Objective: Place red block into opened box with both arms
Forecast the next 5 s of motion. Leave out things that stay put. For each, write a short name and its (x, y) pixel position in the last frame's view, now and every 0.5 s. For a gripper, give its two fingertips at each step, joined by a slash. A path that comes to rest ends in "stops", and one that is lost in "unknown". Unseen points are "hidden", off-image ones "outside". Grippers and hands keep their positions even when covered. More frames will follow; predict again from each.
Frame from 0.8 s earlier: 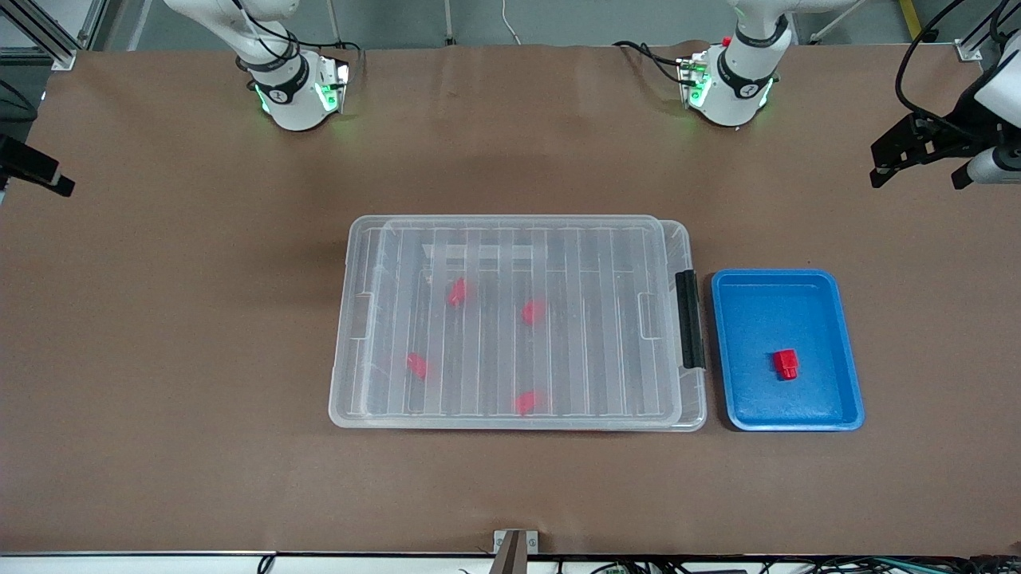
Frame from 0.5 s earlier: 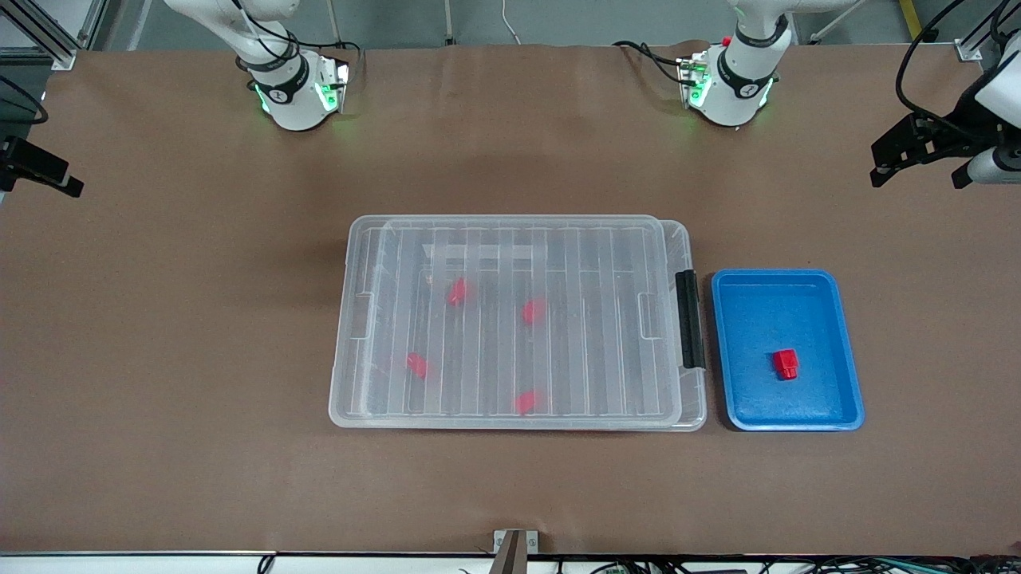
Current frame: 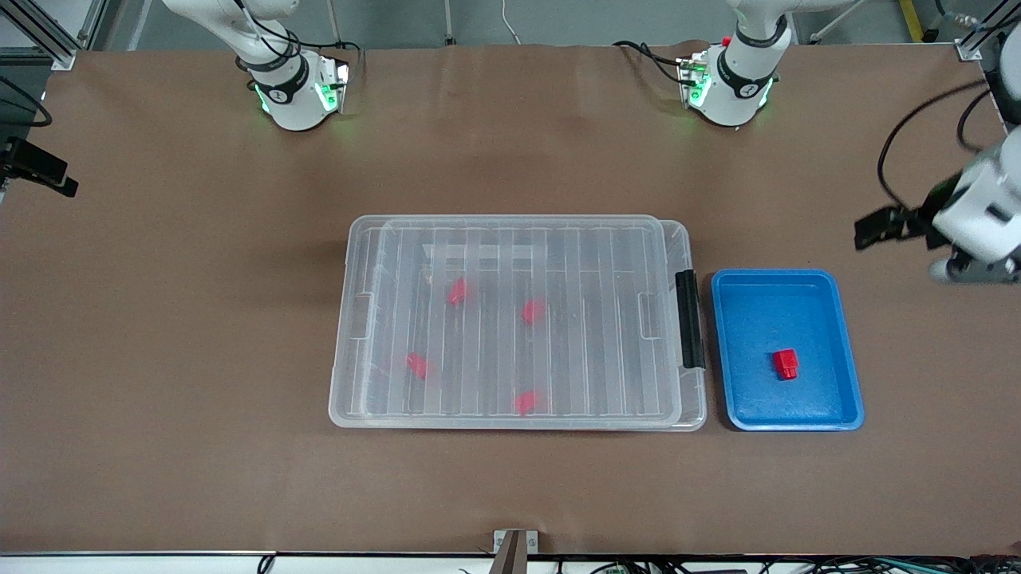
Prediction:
red block: (785, 365) (785, 365) (785, 365) (780, 361) (748, 335) (716, 310) (700, 297) hidden hidden hidden (608, 311)
clear plastic box lid: (506, 320) (506, 320) (506, 320) (505, 320) (497, 320) (489, 320) (469, 320) (436, 320) (405, 320) stops
robot's left gripper: (860, 247)/(925, 245) (794, 331)/(842, 328) (776, 359)/(816, 355) (775, 367)/(796, 364) (790, 355)/(807, 353) (737, 314)/(756, 311) (653, 289)/(672, 285) (622, 304)/(639, 301) (597, 310)/(613, 308) (599, 315)/(620, 312) (599, 324)/(642, 317)
robot's right gripper: (4, 184)/(73, 191) (116, 214)/(182, 212) (302, 278)/(355, 275) (323, 297)/(373, 294) (321, 308)/(370, 306) (290, 318)/(340, 318) (255, 323)/(306, 321) (203, 327)/(255, 322) (147, 307)/(207, 308) (14, 202)/(84, 210) outside/(49, 192)

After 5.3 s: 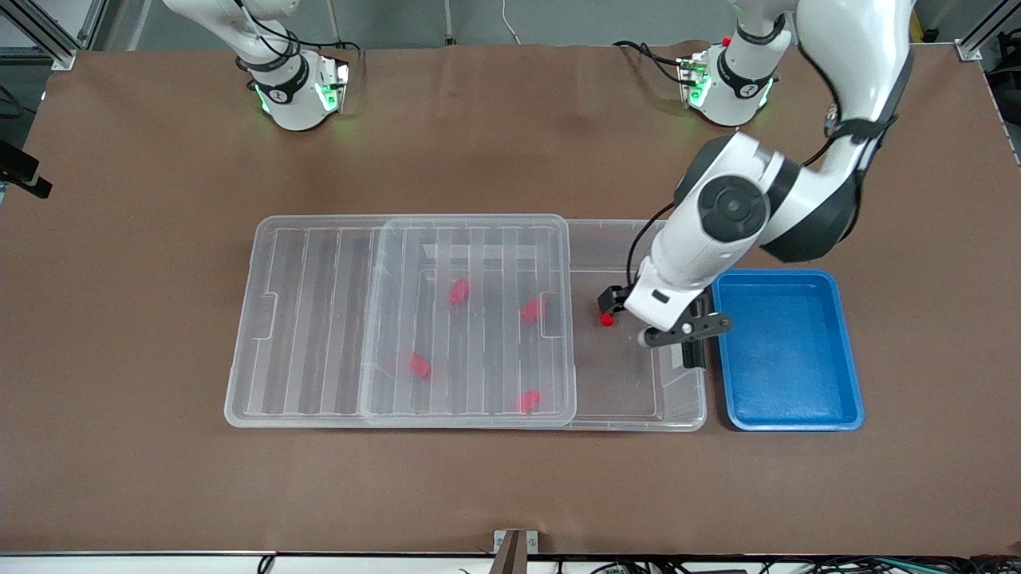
clear plastic box lid: (405, 320) (405, 320) (405, 320) (405, 320) (405, 320) (421, 320) (446, 319) (488, 319) (499, 319) stops
robot's left gripper: (612, 312)/(661, 302) (743, 287)/(805, 282) (840, 225)/(915, 224) (878, 190)/(955, 191) (879, 177)/(955, 178) (879, 177)/(954, 179) stops
robot's right gripper: outside/(46, 192) outside/(50, 193) outside/(53, 191) (68, 245)/(95, 243) (192, 305)/(193, 305) (234, 306)/(234, 306) (289, 300)/(289, 300) (327, 296)/(327, 296) (338, 295)/(339, 294) (203, 304)/(241, 302) (40, 220)/(100, 226)

